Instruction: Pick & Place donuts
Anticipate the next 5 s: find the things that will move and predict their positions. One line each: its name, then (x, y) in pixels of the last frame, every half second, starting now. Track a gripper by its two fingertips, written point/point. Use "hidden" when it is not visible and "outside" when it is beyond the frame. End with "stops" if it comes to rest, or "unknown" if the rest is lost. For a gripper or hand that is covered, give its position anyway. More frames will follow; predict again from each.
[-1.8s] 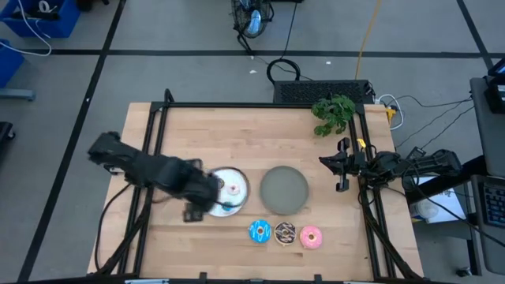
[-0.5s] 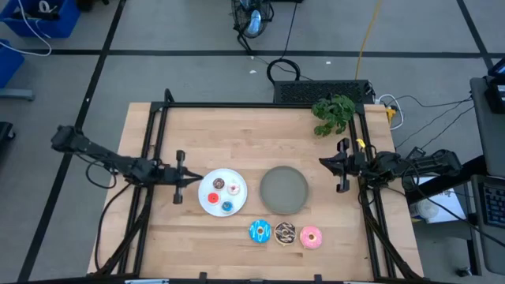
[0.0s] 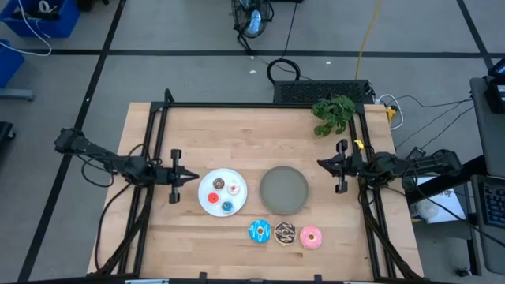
large pink donut: (311, 237) (311, 237) (311, 237) (311, 237) hidden hidden hidden hidden hidden hidden (303, 211)
robot's left gripper: (200, 177)/(200, 177) (201, 172)/(201, 172) (201, 172)/(202, 174) (200, 170)/(200, 173) (200, 170)/(200, 173) (201, 171)/(201, 173) (201, 169)/(201, 171) (202, 165)/(202, 167) stops
robot's right gripper: (318, 162)/(318, 162) (325, 158)/(325, 158) (309, 164)/(309, 164) (296, 220)/(296, 220) (300, 230)/(300, 230) (300, 236)/(301, 226) (311, 237)/(313, 224) (311, 235)/(313, 223) (312, 239)/(313, 228) (313, 234)/(313, 234) (307, 220)/(307, 220)

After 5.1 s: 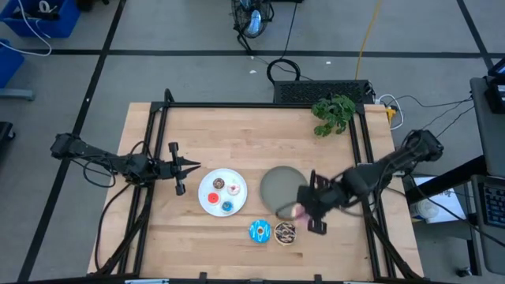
large pink donut: (303, 211) (287, 168) (280, 177) (283, 178) stops
robot's right gripper: (304, 211)/(304, 210) (289, 164)/(289, 164) (281, 173)/(281, 172) (282, 176)/(282, 175) (287, 175)/(288, 174) (285, 176)/(287, 168) (294, 172)/(297, 164) (295, 208)/(295, 207) (279, 224)/(279, 224) (276, 235)/(275, 229) (280, 233)/(279, 220)

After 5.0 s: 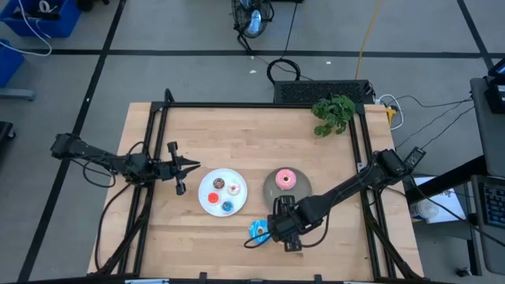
large chocolate donut: hidden (285, 233) (285, 233) (285, 231) (285, 220) (290, 205) (300, 197) stops
robot's right gripper: (280, 233)/(279, 220) (280, 233)/(279, 221) (282, 233)/(281, 222) (283, 233)/(283, 231) (283, 213)/(283, 212) (290, 201)/(290, 200) (299, 192)/(299, 192) (301, 189)/(301, 189) (299, 193)/(301, 186) (294, 191)/(298, 181) (279, 193)/(281, 181)

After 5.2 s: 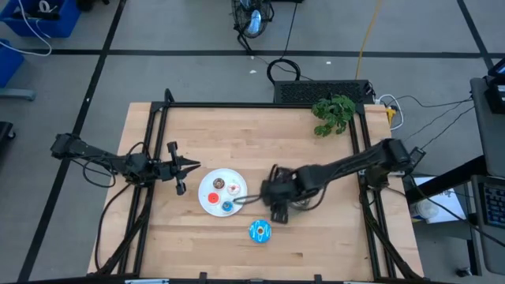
large blue donut: (260, 231) (260, 231) (260, 231) (261, 230) (264, 225) (273, 203) (277, 197) stops
robot's right gripper: (271, 202)/(273, 190) (257, 222)/(256, 210) (259, 233)/(257, 221) (258, 230)/(257, 221) (261, 220)/(261, 219) (272, 198)/(272, 198) (274, 188)/(274, 188) (276, 190)/(277, 189) (275, 194)/(275, 190) (277, 195)/(279, 186) (274, 185)/(274, 176)

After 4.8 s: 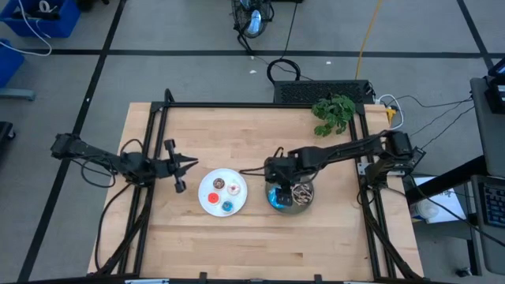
robot's left gripper: (200, 160)/(200, 162) (193, 141)/(194, 142) (190, 155)/(190, 155) (193, 154)/(193, 154) (196, 160)/(196, 160) stops
robot's right gripper: (275, 193)/(276, 184) (288, 172)/(288, 171) (314, 170)/(314, 170) (324, 171)/(324, 171) (320, 176)/(320, 176) stops

